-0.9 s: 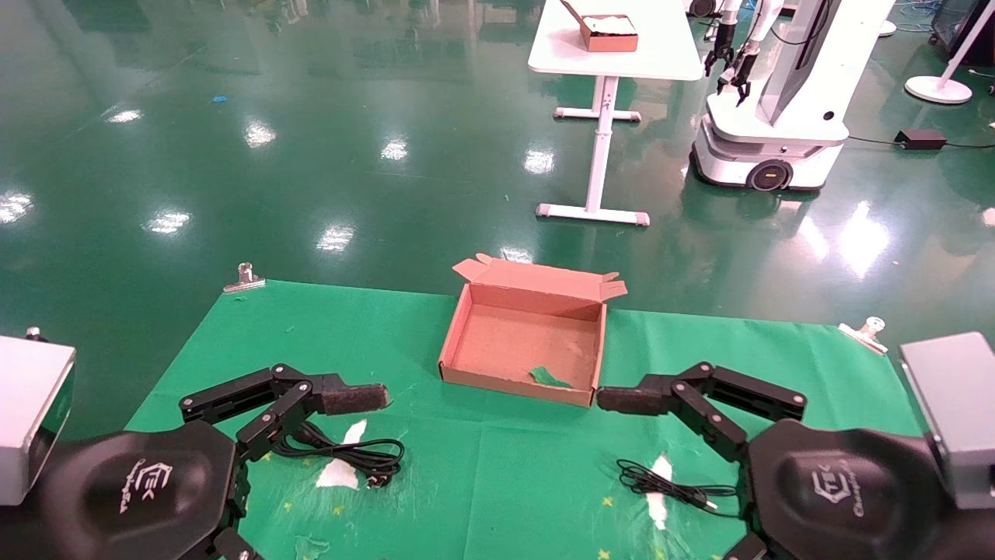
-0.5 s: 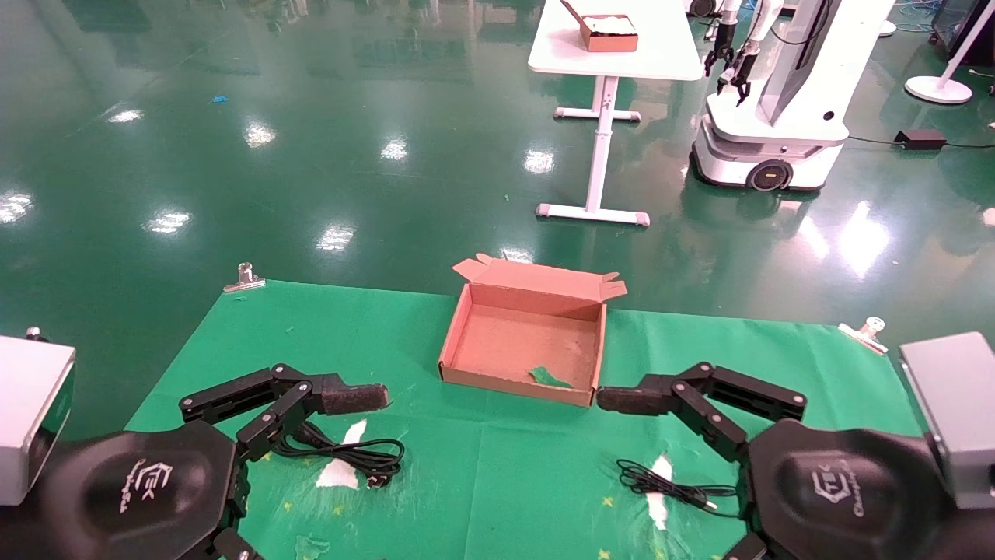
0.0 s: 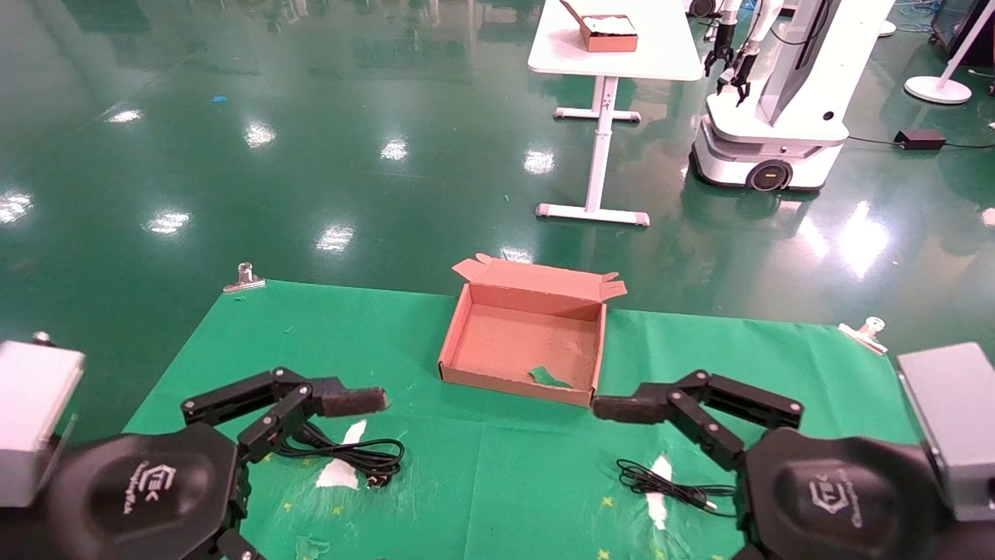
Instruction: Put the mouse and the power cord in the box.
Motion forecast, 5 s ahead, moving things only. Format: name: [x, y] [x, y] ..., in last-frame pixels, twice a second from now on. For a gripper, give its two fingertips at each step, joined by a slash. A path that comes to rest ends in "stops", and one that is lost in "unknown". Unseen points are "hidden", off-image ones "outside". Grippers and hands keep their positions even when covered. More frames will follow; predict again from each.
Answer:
black wired mouse: [780, 450] [780, 450] [780, 450] [780, 450] [780, 450] [780, 450] [780, 450] [780, 450] [754, 438] [619, 380] [485, 322]
bundled black power cord: [337, 453] [337, 453] [337, 453] [337, 453] [337, 453] [337, 453] [338, 452] [342, 448] [350, 416] [392, 266] [434, 115]
robot's left gripper: outside/[378, 436] [391, 532]/[396, 444] [347, 486]/[364, 423] [330, 477]/[345, 419] [322, 476]/[338, 418] [323, 474]/[338, 420] [330, 466]/[339, 429] [335, 455]/[339, 441] [349, 423]/[349, 415] [405, 246]/[401, 239] [435, 140]/[430, 134]
robot's right gripper: [617, 534]/[625, 409] [679, 539]/[684, 452] [690, 500]/[688, 434] [687, 493]/[682, 430] [695, 500]/[689, 438] [694, 499]/[689, 440] [689, 489]/[685, 448] [685, 477]/[683, 461] [695, 437]/[695, 433] [696, 275]/[697, 271] [551, 257]/[552, 254]

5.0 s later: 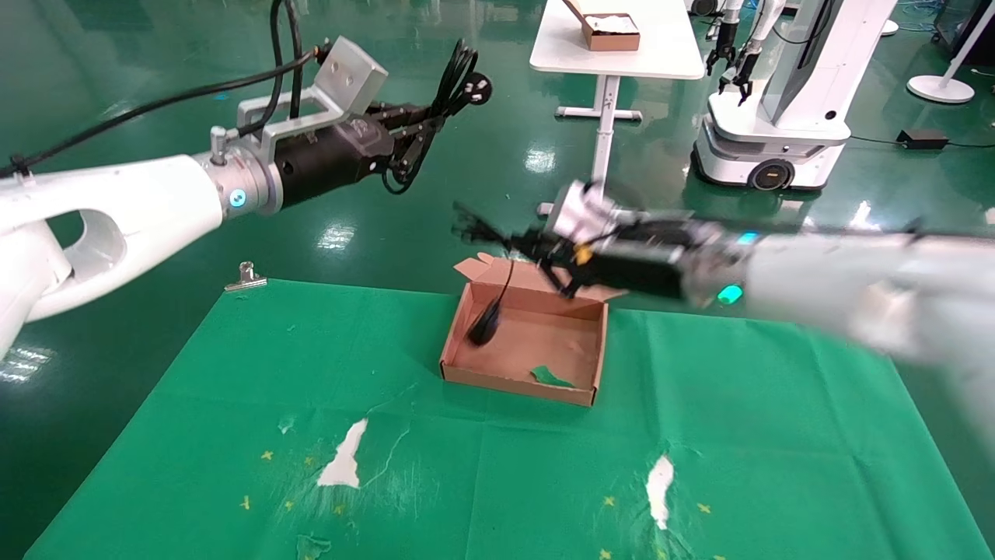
black wired mouse: [485, 322] [496, 344] [501, 358] stops
bundled black power cord: [434, 115] [445, 160] [495, 220] [551, 284] [540, 328] [534, 347] stops
robot's left gripper: [435, 140]/[430, 134] [436, 176]/[432, 169] [493, 225]/[490, 217] [537, 292]/[535, 284] [534, 301]/[531, 290] [530, 317]/[517, 290] [508, 341]/[481, 290] [467, 381]/[438, 308] [406, 485]/[393, 373] outside/[371, 429] outside/[372, 421]
robot's right gripper: [551, 257]/[552, 254] [564, 303]/[566, 300] [607, 263]/[612, 255] [737, 164]/[759, 132] [756, 169]/[795, 108] [732, 187]/[777, 118] [696, 226]/[739, 154] [657, 299]/[691, 218] [619, 439]/[637, 331] outside/[610, 418] [607, 542]/[614, 405]

